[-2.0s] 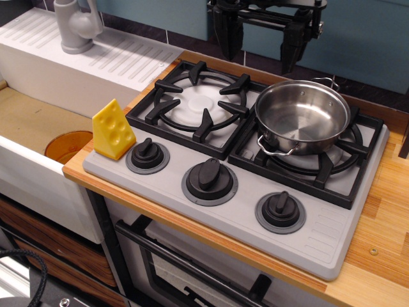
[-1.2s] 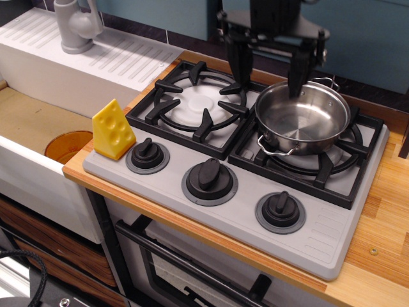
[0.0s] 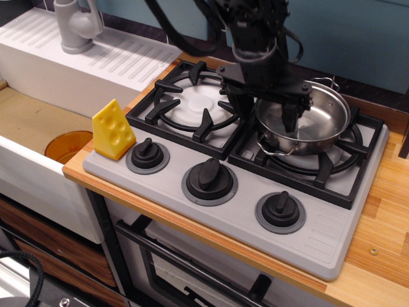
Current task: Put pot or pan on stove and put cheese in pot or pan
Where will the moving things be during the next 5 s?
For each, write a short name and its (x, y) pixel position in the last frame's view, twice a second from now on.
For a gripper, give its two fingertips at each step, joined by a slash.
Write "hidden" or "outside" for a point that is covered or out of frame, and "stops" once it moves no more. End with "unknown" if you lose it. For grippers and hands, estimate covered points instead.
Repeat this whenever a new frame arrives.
steel pot: (302, 117) (307, 126) (312, 134) (308, 132) (268, 85) (230, 74) (198, 69) (198, 83) (199, 88) (204, 90) (204, 90)
black robot gripper: (244, 118)/(290, 131) (251, 125)/(285, 134) (258, 131)/(280, 138) (257, 127)/(269, 130) (223, 79)/(231, 81) (192, 74)/(199, 77) (162, 70)/(170, 73) (161, 82)/(174, 87) (157, 79)/(190, 90) (160, 52)/(196, 61) (159, 48)/(195, 58)

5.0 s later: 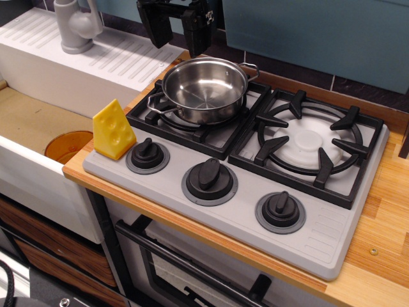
black robot gripper: (159, 48)/(195, 58) (151, 46)/(187, 57) (130, 54)/(166, 70) (108, 62)/(146, 83) (86, 74)/(124, 96) (80, 90)/(117, 111) (85, 109)/(123, 129) (94, 122)/(132, 142) (99, 126)/(137, 146) (104, 125)/(140, 144) (108, 127)/(133, 142)

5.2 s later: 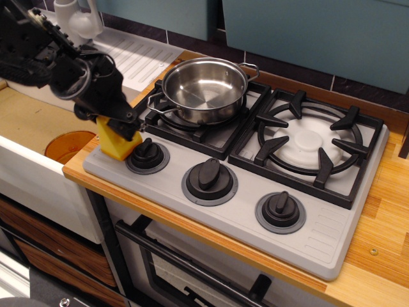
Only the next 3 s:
yellow cheese wedge: (118, 133) (117, 138) (121, 132) (124, 111) (137, 77) (168, 60) (192, 57)
black robot gripper: (110, 129)/(130, 141) (108, 131)/(119, 139) (110, 124)/(121, 131) (111, 101)/(122, 108) (124, 66)/(136, 73) (155, 50)/(169, 56) (181, 49)/(194, 54)

